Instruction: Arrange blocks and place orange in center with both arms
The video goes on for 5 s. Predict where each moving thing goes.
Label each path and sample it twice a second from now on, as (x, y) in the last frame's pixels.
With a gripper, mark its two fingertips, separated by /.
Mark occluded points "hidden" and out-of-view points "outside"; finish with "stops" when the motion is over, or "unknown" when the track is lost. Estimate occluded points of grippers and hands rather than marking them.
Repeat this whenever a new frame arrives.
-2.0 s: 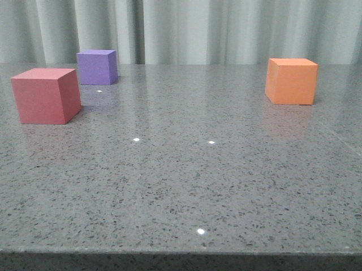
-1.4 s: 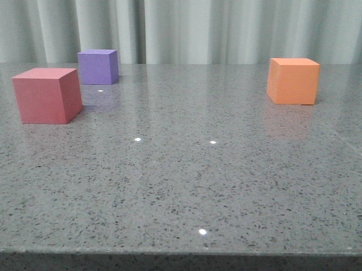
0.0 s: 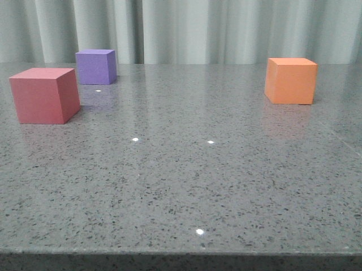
orange block: (292, 81) (292, 81) (288, 80) (241, 57) (167, 61) (160, 73) (160, 78) stops
right gripper: outside (270, 44)/(322, 50) (267, 62)/(315, 62) (221, 50)/(264, 46) (146, 54)/(185, 56) (138, 61)/(180, 65) (132, 47)/(184, 51) outside outside outside outside

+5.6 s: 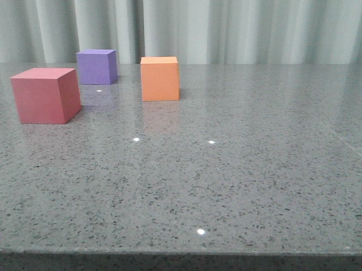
orange block: (160, 78) (160, 78) (160, 78) (160, 78) (160, 78) (160, 78) (160, 78) (160, 78) (141, 52) (107, 21) (72, 40)
left gripper: outside outside outside outside outside outside (134, 42)/(192, 41) (137, 68)/(189, 69) (119, 50)/(166, 54) (85, 15)/(129, 22) (49, 34)/(94, 42)

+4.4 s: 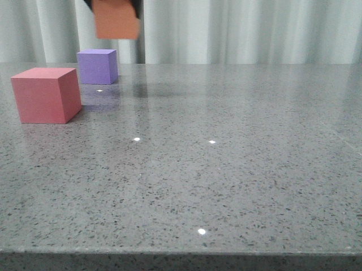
orange block: (116, 18) (71, 34) (79, 64) (82, 73) (83, 77) stops
left gripper: (94, 12)/(139, 18) (47, 28)/(92, 36) (56, 59)/(99, 66) (59, 69)/(102, 75) (55, 73)/(109, 80) outside outside outside outside outside outside

